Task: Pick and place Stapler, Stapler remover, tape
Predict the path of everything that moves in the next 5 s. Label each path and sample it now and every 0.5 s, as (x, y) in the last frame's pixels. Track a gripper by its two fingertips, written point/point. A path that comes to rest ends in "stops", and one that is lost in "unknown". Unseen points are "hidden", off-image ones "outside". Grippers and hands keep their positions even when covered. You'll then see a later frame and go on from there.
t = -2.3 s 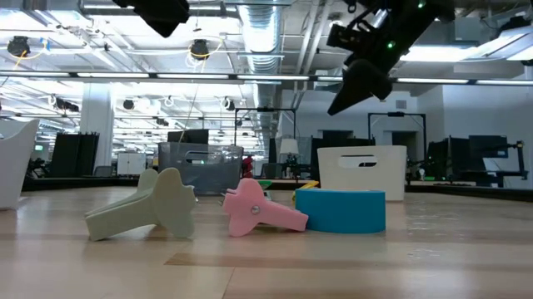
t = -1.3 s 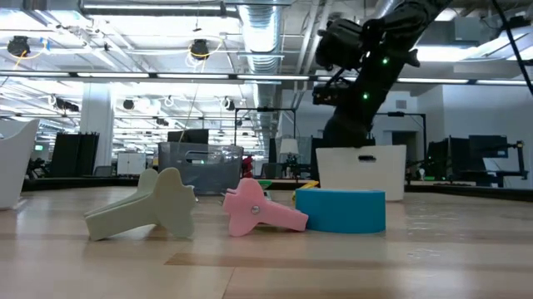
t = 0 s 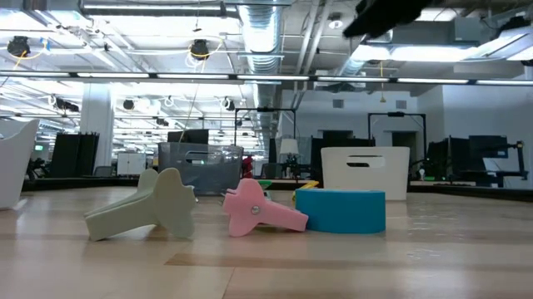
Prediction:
green stapler: hidden hidden hidden hidden hidden hidden hidden hidden hidden (217, 57) (222, 104)
robot's left gripper: outside outside outside outside outside outside outside outside outside (226, 59)/(226, 59) (224, 103)/(224, 103)
robot's right gripper: (345, 35)/(345, 35) outside outside outside outside outside outside outside outside outside (411, 5)/(411, 5)

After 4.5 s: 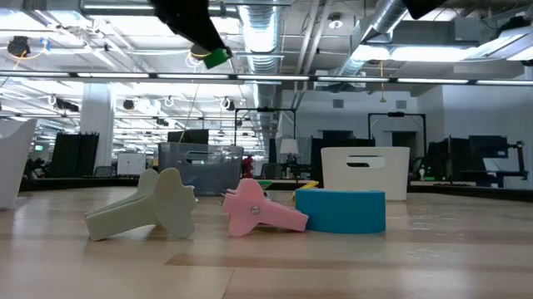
green stapler: (217, 57) (222, 104) (207, 155) (206, 174) (207, 181) stops
robot's left gripper: (226, 59)/(226, 59) (224, 103)/(224, 103) (209, 153)/(209, 153) (205, 170)/(205, 170) (205, 168)/(209, 169) (223, 116)/(224, 116) (181, 75)/(181, 75) (173, 76)/(173, 75) stops
robot's right gripper: outside (411, 5)/(411, 5) (411, 5)/(411, 5) (411, 5)/(411, 5) (408, 1)/(408, 1) (386, 36)/(386, 36) (336, 82)/(335, 82) (325, 144)/(313, 143) (312, 179)/(302, 176) (311, 182)/(301, 180) (309, 184)/(300, 182)

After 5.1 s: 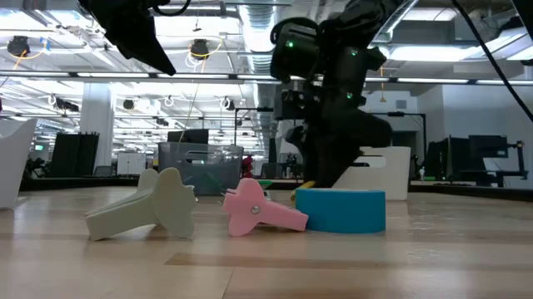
yellow stapler: (304, 192) (275, 159) (247, 127) (221, 106) (209, 130) (217, 146) (217, 146) (217, 145) (216, 147) (207, 161) (198, 176)
robot's right gripper: (314, 195)/(305, 193) (303, 199)/(299, 198) (256, 141)/(254, 141) (223, 108)/(223, 108) (217, 141)/(217, 140) (220, 150)/(220, 149) (218, 149)/(220, 147) (222, 149)/(224, 143) (213, 146)/(217, 136) (191, 103)/(203, 114) (195, 106)/(204, 117)

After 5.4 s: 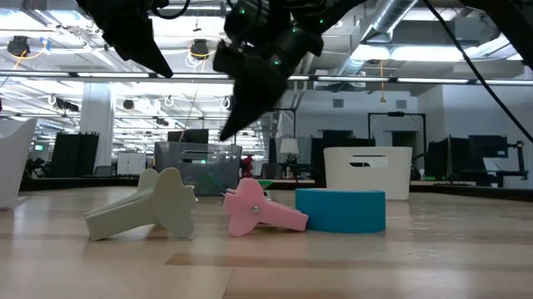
robot's left gripper: (171, 77)/(171, 77) (169, 79)/(169, 79) (168, 94)/(168, 94) (174, 80)/(174, 80) (176, 78)/(176, 77) (178, 76)/(178, 76) (179, 74)/(179, 74) (181, 71)/(181, 71) stops
robot's right gripper: (221, 135)/(221, 137) (226, 126)/(226, 126) (265, 91)/(265, 91) (302, 77)/(302, 77) (320, 76)/(320, 76) (342, 79)/(342, 79) (361, 79)/(361, 79) (346, 136)/(346, 136) (325, 148)/(325, 148) (359, 134)/(359, 134) (399, 161)/(399, 161)

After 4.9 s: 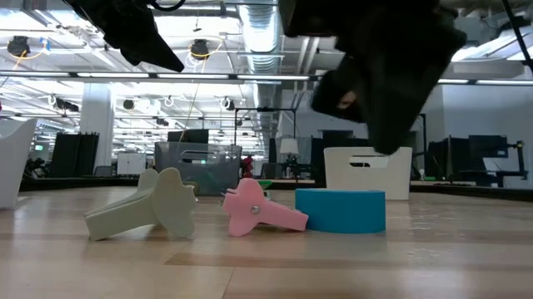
blue tape roll: (341, 211) (340, 210) (338, 209) (359, 210) (361, 209) (317, 144) (280, 86) (249, 36) (248, 39) (247, 46) (249, 43)
robot's left gripper: (182, 70)/(182, 70) (182, 70)/(182, 70) (183, 70)/(182, 70) (182, 70)/(182, 70) (182, 70)/(182, 70) (183, 70)/(183, 70) (214, 39)/(214, 39) (221, 48)/(222, 22) (247, 55)/(245, 22) (249, 52)/(248, 22) (249, 39)/(244, 10)
robot's right gripper: (385, 149)/(385, 149) (376, 194)/(376, 194) (363, 154)/(352, 159) (384, 205)/(367, 205) (384, 227)/(372, 227) (323, 158)/(320, 158) (264, 82)/(264, 80) (241, 48)/(242, 47) (238, 52)/(239, 51) (239, 58)/(239, 57) (241, 62)/(242, 61)

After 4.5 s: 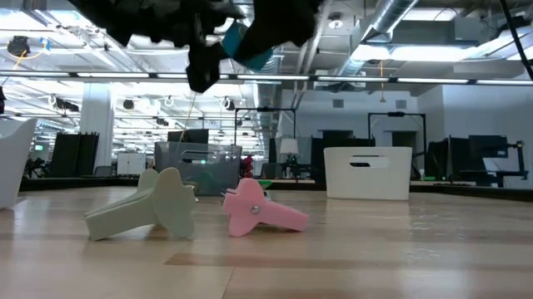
blue tape roll: (247, 46) (249, 43) (251, 39) (254, 27) (255, 23) (247, 33) (179, 12) (112, 0) (12, 39) hidden hidden
robot's left gripper: (249, 52)/(248, 22) (249, 39)/(244, 10) (248, 29)/(244, 7) (251, 12)/outside (252, 7)/(250, 1) (243, 14)/(242, 11) (175, 2)/(174, 1) outside outside outside outside
robot's right gripper: (239, 58)/(239, 57) (241, 62)/(242, 61) (239, 61)/(239, 59) (240, 50)/(245, 38) (261, 30)/(265, 24) (335, 57)/(333, 52) (365, 84)/(365, 84) (366, 60)/(366, 60) (370, 39)/(370, 39) (368, 41)/(368, 41) (368, 44)/(368, 44)

